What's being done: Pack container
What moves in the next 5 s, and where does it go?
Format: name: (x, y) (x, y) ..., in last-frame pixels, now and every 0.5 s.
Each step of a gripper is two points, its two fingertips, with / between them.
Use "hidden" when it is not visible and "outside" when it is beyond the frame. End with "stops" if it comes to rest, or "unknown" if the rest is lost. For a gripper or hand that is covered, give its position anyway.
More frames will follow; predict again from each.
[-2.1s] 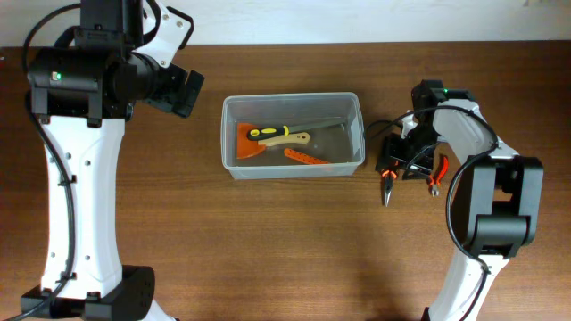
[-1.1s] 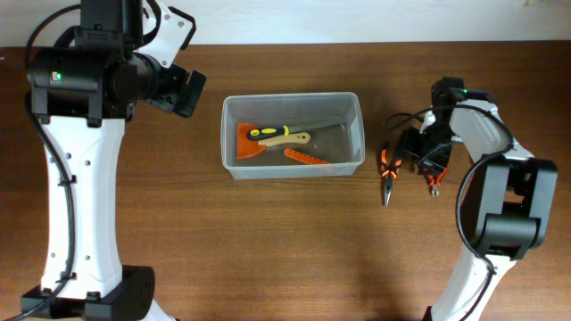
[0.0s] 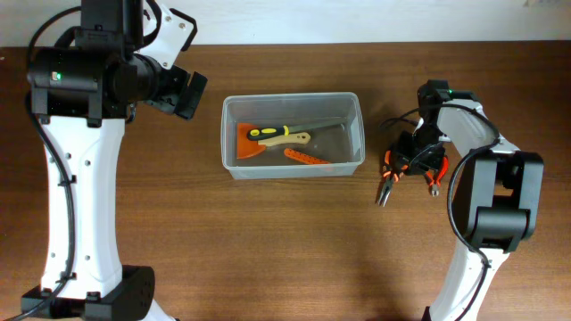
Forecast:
orange and black long-nose pliers: (392, 175) (393, 176) (393, 176) (393, 177) (396, 182) (399, 185) (407, 181) (378, 161) (335, 142) (321, 142) (317, 142)
robot's left gripper: (146, 65)/(198, 91) (27, 87)/(94, 89) outside/(60, 97) stops
robot's right gripper: (399, 170)/(406, 173) (416, 142)/(425, 145) (410, 152)/(425, 158) (395, 179)/(413, 189) (401, 182)/(408, 186) (405, 185)/(406, 186) (412, 186)/(414, 187) (410, 138)/(412, 138) (329, 129)/(330, 128) (313, 115)/(313, 114) (309, 123)/(310, 122)

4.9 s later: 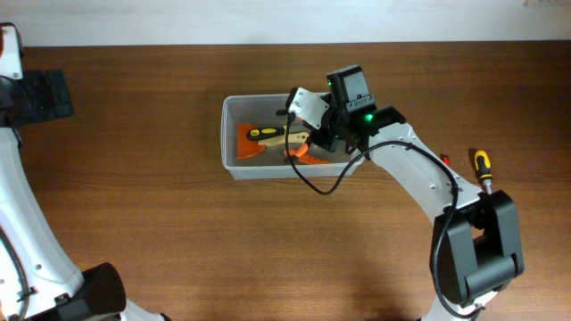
small red cutting pliers: (434, 174) hidden hidden (434, 174) (434, 174) (434, 174) (434, 174) (434, 174) (436, 178) (446, 163) (397, 91)
robot's right gripper: (308, 123)/(308, 122) (319, 123)/(320, 123) (315, 137)/(339, 104) (409, 75)/(459, 55) (440, 134)/(472, 151) (444, 149)/(470, 162) (434, 165)/(455, 178) (434, 175)/(449, 185) (439, 180)/(443, 183) (452, 160)/(453, 160) (399, 93)/(399, 93)

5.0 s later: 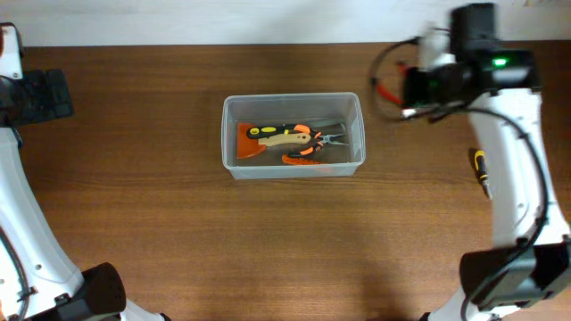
small red cutting pliers: (397, 91) (288, 127) (278, 163) stops
stubby yellow and black screwdriver: (484, 173) (484, 173) (484, 173) (484, 173) hidden (484, 173) (484, 173) (484, 173) (482, 173) (478, 159) (419, 106)
robot's right gripper: (399, 93)/(399, 93) (293, 122)/(293, 122) (281, 145)/(282, 145) (285, 161)/(302, 127) (433, 76)/(481, 69) (462, 139)/(496, 148) (470, 161)/(502, 165) (464, 179)/(490, 181) (474, 178)/(483, 179) (471, 164)/(474, 165) (400, 108)/(403, 108)

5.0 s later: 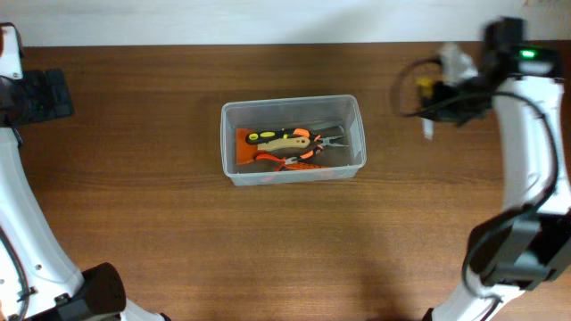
small red cutting pliers: (277, 166) (277, 166) (277, 166) (282, 178) (283, 178) (283, 178) (283, 178) (283, 178) (283, 178) (282, 177) (280, 175)
stubby yellow and black screwdriver: (426, 106) (315, 109) (270, 153) (260, 180) (263, 182) (263, 182) (263, 182) (263, 182) (263, 182) (262, 179) (260, 176)
robot's left gripper: outside/(60, 96) outside/(60, 96) outside/(60, 96) outside/(60, 96) outside/(60, 96) outside/(60, 95) (58, 93)/(112, 84) (180, 137)/(180, 137) (216, 180)/(216, 180) (218, 180)/(218, 180) (222, 158)/(222, 158)
robot's right gripper: (410, 110)/(413, 110) (305, 118)/(307, 115) (270, 162)/(270, 159) (269, 182)/(268, 149) (303, 112)/(322, 69) (403, 64)/(450, 50) (395, 119)/(395, 119) (376, 134)/(376, 134) (385, 139)/(385, 139) (381, 150)/(381, 150) (368, 162)/(368, 162)

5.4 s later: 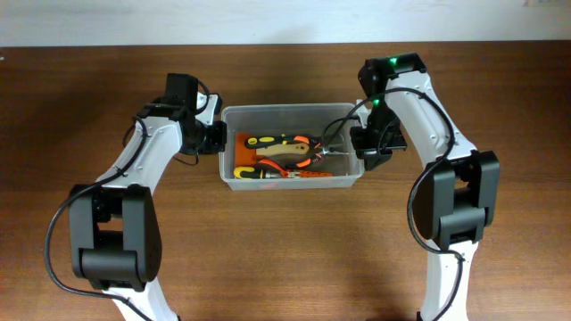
robot's left gripper: (222, 144)/(222, 144) (205, 144)/(218, 143) (138, 69)/(164, 71) (34, 65)/(114, 71) (33, 75)/(114, 81) (55, 132)/(128, 137) (57, 140)/(130, 146) stops
robot's right gripper: (366, 170)/(366, 170) (366, 149)/(366, 149) (429, 45)/(431, 45) (507, 88)/(558, 81) (518, 144)/outside (505, 167)/outside (545, 130)/outside (488, 179)/(565, 182) (424, 203)/(472, 211) (417, 205)/(461, 214) (416, 205)/(460, 215)

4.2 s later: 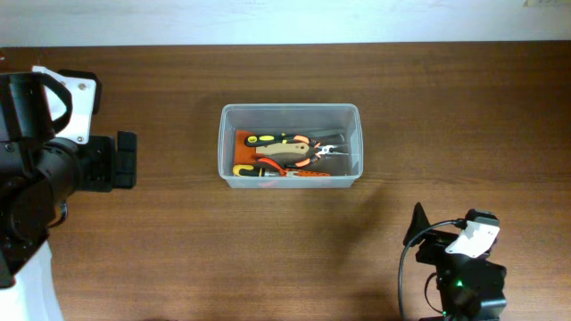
robot's left gripper: (57, 140)/(130, 146) (57, 140)/(130, 146) (57, 140)/(130, 146) (57, 140)/(130, 146) (47, 149)/(124, 154) (90, 194)/(157, 196) (131, 220)/(183, 219) (135, 210)/(185, 207) stops

